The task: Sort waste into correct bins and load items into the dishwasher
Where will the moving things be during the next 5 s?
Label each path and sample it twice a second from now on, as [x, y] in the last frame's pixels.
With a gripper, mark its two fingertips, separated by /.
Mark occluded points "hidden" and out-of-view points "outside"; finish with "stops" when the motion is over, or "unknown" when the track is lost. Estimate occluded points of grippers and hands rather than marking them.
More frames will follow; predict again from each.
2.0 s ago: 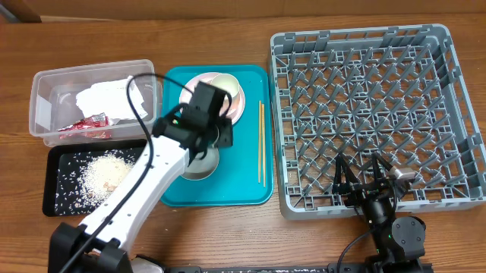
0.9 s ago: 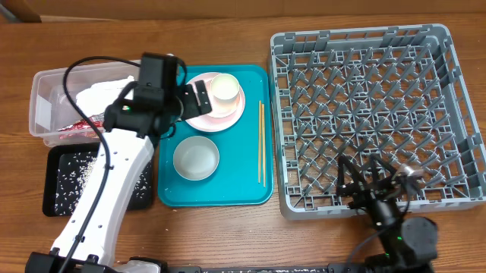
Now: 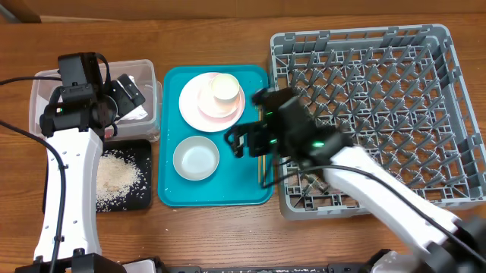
wooden chopstick: [260, 141] [260, 141] [258, 141] [257, 142] [255, 142] [252, 142] [253, 138] [266, 125] [280, 119] hidden hidden
robot's right gripper: [225, 139]/[258, 132] [240, 136]/[253, 134] [248, 141]/[260, 139] [250, 142]/[264, 141] [249, 147]/[258, 146] [249, 147]/[256, 146] [251, 144]/[252, 144] [259, 122]/[260, 122] [292, 115]/[293, 115] [309, 114]/[309, 114] [313, 114]/[313, 114]

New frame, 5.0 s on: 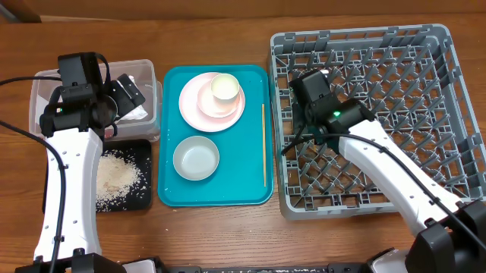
robot's right gripper: [313, 114]/[313, 114] [311, 115]/[319, 114] [287, 112]/[295, 113] [238, 119]/[261, 123] [239, 129]/[259, 132] [249, 137]/[267, 138] [249, 144]/[264, 144] [244, 144]/[258, 144] [249, 144]/[263, 142] [248, 146]/[261, 142] [253, 144]/[268, 142]

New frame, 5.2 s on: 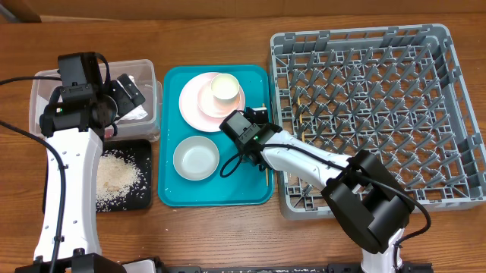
wooden chopstick: [266, 145] [262, 145] [259, 145] [257, 145] [256, 144] [255, 144] [258, 134] [274, 121] [303, 118] [318, 120] [315, 127]
robot's right gripper: [253, 147]/[268, 146] [248, 151]/[262, 150] [251, 147]/[264, 147] [253, 146]/[261, 147] [255, 146]/[258, 146] [257, 146]/[258, 146] [260, 136]/[260, 136] [284, 127]/[285, 127] [313, 121]/[313, 121] [322, 122]/[322, 122] [320, 124]/[321, 124]

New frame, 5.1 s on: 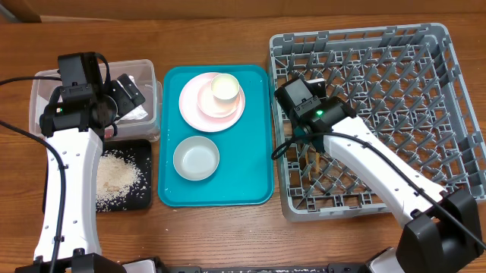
wooden chopstick: [314, 129] [307, 139] [306, 142] stops
robot's right gripper: [318, 124]/[323, 124] [301, 127]/[312, 125] [276, 132]/[294, 130] [273, 132]/[290, 129] [277, 134]/[284, 133] [280, 131]/[283, 131] [277, 131]/[284, 131] [265, 103]/[286, 100] [205, 118]/[221, 111] [200, 136]/[218, 126] [208, 87]/[225, 80]

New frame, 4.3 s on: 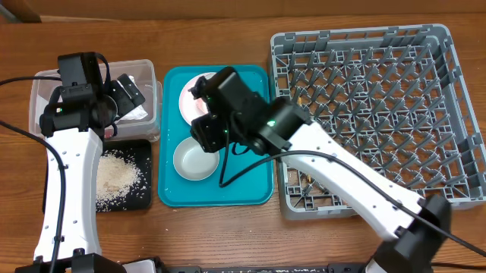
cream cup: hidden hidden [225, 88] hidden hidden [222, 88] [222, 87] [217, 72] [260, 114] [288, 152] [299, 163]
robot's right gripper: [195, 133]/[212, 124] [200, 121]/[216, 113] [225, 45]/[242, 39] [204, 82]/[218, 75] [210, 88]/[218, 83] [215, 94]/[220, 91] [218, 92]/[218, 92] [216, 72]/[217, 72] [277, 105]/[277, 105] [286, 138]/[286, 138] [298, 153]/[298, 153]

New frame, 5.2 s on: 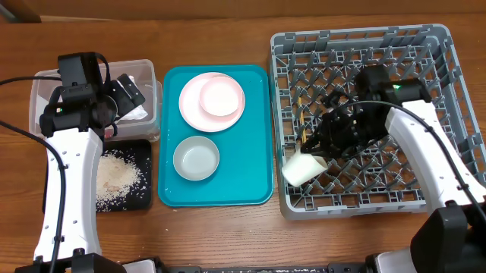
cream cup: [304, 168] [307, 171] [311, 175] [331, 194] [335, 195] [336, 196] [336, 196] [336, 196] [336, 196] [336, 196] hidden
robot's right gripper: [303, 152]/[303, 152] [310, 157]/[310, 157] [314, 159]/[316, 160] [325, 162]/[330, 163] [324, 151]/[331, 154] [284, 140]/[293, 141] [194, 163]/[207, 154] [177, 182]/[193, 167] [184, 177]/[197, 165] [182, 181]/[195, 170] [189, 183]/[197, 175]

